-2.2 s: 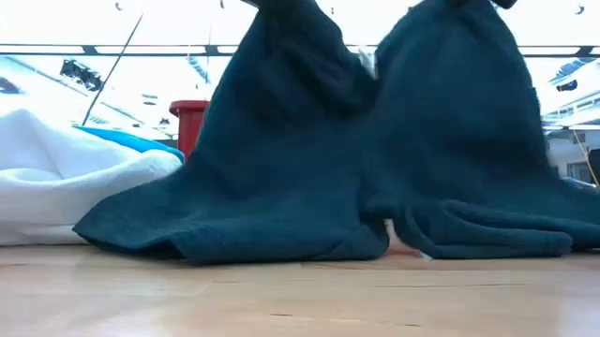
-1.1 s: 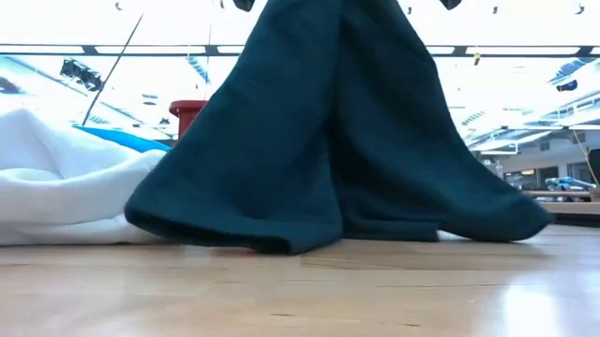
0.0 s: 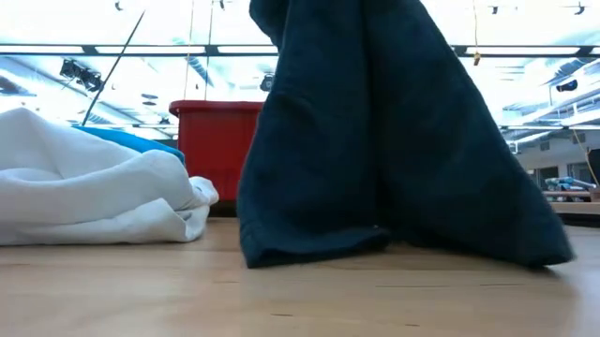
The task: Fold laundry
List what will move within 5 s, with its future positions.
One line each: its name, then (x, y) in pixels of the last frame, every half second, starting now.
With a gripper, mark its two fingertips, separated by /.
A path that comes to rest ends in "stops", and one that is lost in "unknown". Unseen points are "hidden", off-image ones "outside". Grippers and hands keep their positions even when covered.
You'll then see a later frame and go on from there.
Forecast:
dark teal shorts: (380, 131) (384, 131) (380, 134) (382, 136) (389, 137) (390, 136) (388, 134) (367, 129) (347, 125) (339, 125) (340, 127)
robot's left gripper: outside outside outside outside outside (309, 29)/outside outside outside (319, 38)/(320, 36) (319, 44)/(320, 43) (318, 52)/(318, 51)
robot's right gripper: outside outside outside outside outside outside outside outside (391, 12)/(387, 31) (320, 113)/(329, 122) (316, 160)/(330, 160)

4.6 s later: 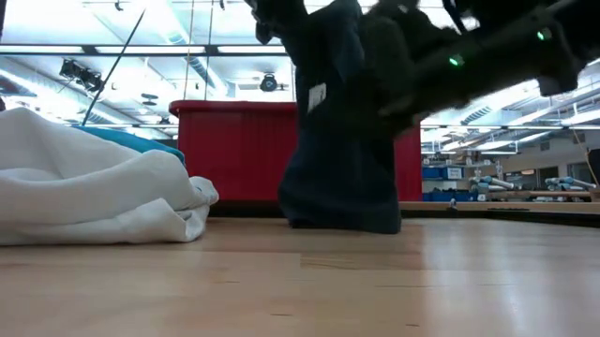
dark teal shorts: (338, 125) (340, 127) (353, 115) (345, 137) (347, 150) (347, 152) (352, 159) (360, 170) (369, 181) (377, 188) (382, 193)
robot's left gripper: (320, 48)/(321, 46) (317, 52)/(318, 51) (328, 39)/(329, 38) (325, 64)/(325, 64) (319, 111)/(318, 109) (314, 113)/(313, 111) (321, 104)/(319, 101) (337, 119)/(336, 117) (352, 139)/(352, 138) (364, 157)/(364, 157) (365, 167)/(366, 169)
robot's right gripper: (299, 123)/(310, 130) (335, 162)/(350, 162) (355, 140)/(366, 137) (350, 169)/(358, 168) (393, 198)/(390, 203) (426, 197)/(421, 203) (367, 196)/(372, 193) (357, 234)/(360, 230) (360, 238)/(360, 232) stops

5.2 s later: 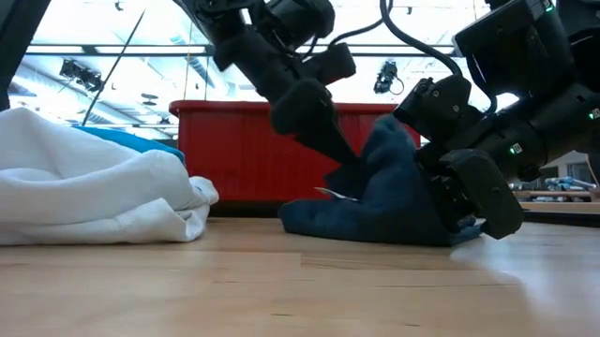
dark teal shorts: (383, 195) (383, 195) (383, 196) (384, 200) (384, 212) (379, 213) (373, 215) stops
robot's left gripper: (356, 160)/(356, 163) (344, 151)/(338, 149) (354, 194)/(351, 195) (346, 224)/(344, 227) (344, 225)/(341, 228) (343, 224)/(343, 227) (331, 229)/(331, 232) (332, 221)/(332, 222) (328, 223)/(328, 224) (327, 223)/(327, 225) (331, 206)/(330, 207)
robot's right gripper: (362, 240)/(361, 232) (361, 239)/(359, 231) (360, 237)/(359, 230) (360, 232)/(359, 226) (451, 181)/(441, 185) (417, 155)/(418, 155) (382, 234)/(384, 228) (368, 160)/(372, 158) (371, 217)/(376, 211) (383, 200)/(389, 197) (367, 163)/(372, 166)

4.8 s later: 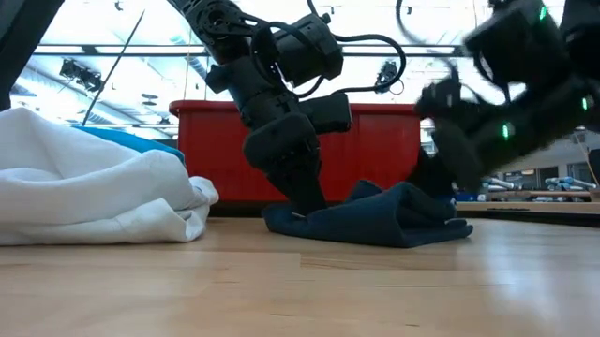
dark teal shorts: (371, 217) (373, 217) (366, 215) (364, 215) (364, 215) (358, 201) (354, 194) (350, 179) (352, 174) (352, 185) (352, 185)
robot's left gripper: (328, 222)/(327, 224) (334, 195)/(331, 196) (346, 182)/(331, 209) (345, 187)/(327, 223) (335, 213)/(322, 230) (323, 197)/(322, 198) (326, 179)/(325, 180) (328, 148)/(328, 148) (328, 141)/(328, 141) (311, 144)/(298, 145) (310, 180)/(307, 203)
robot's right gripper: (381, 203)/(387, 202) (386, 217)/(391, 218) (374, 215)/(384, 220) (369, 208)/(379, 214) (365, 200)/(375, 209) (382, 148)/(377, 144) (363, 149)/(356, 130) (354, 185)/(358, 150) (352, 196)/(357, 173) (353, 203)/(354, 199) (351, 206)/(352, 204)

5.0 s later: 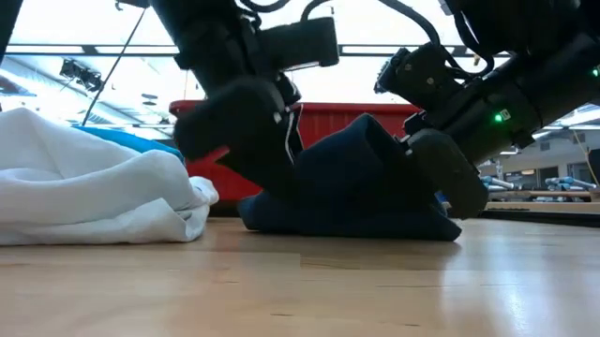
dark teal shorts: (352, 185) (345, 181) (310, 159) (235, 116) (180, 97) (141, 122) (124, 123) (112, 141) (115, 142) stops
robot's left gripper: (310, 180)/(307, 203) (309, 194)/(306, 204) (301, 200)/(300, 201) (257, 107)/(256, 108) (195, 69)/(194, 71) (142, 118)/(141, 119) (106, 139)/(100, 142) (91, 147)/(53, 161) (116, 115)/(70, 124) (112, 138)/(61, 169) (106, 130)/(76, 149)
robot's right gripper: (351, 206)/(352, 204) (341, 188)/(342, 186) (380, 148)/(376, 144) (414, 122)/(413, 123) (412, 116)/(412, 118) (407, 105)/(407, 111) (402, 97)/(403, 105) (399, 96)/(401, 105) stops

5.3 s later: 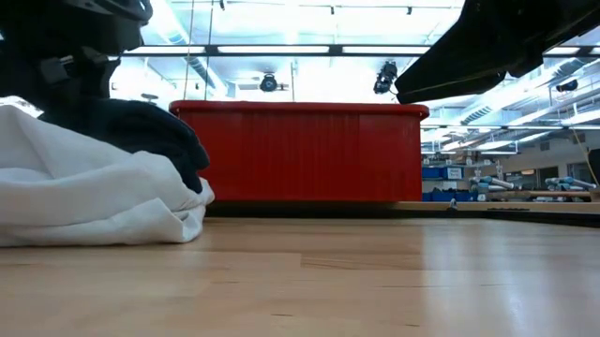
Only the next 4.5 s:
dark teal shorts: (120, 141) (125, 133) (130, 131) (123, 134) (116, 140) (116, 144) (114, 149) stops
robot's left gripper: (110, 134)/(96, 143) (126, 115)/(125, 116) (140, 114)/(140, 115) (113, 124)/(111, 124) (86, 134)/(44, 130) (141, 116)/(121, 123) (127, 156)/(111, 161) (234, 67)/(229, 72) (232, 60)/(232, 58) (235, 77)/(239, 75)
robot's right gripper: (397, 92)/(399, 102) (396, 91)/(398, 101) (394, 92)/(397, 101) (394, 89)/(396, 100) (393, 89)/(395, 99) (392, 87)/(395, 98) (388, 81)/(391, 93) (363, 73)/(371, 89) (290, 42)/(296, 53) (297, 71)/(303, 76)

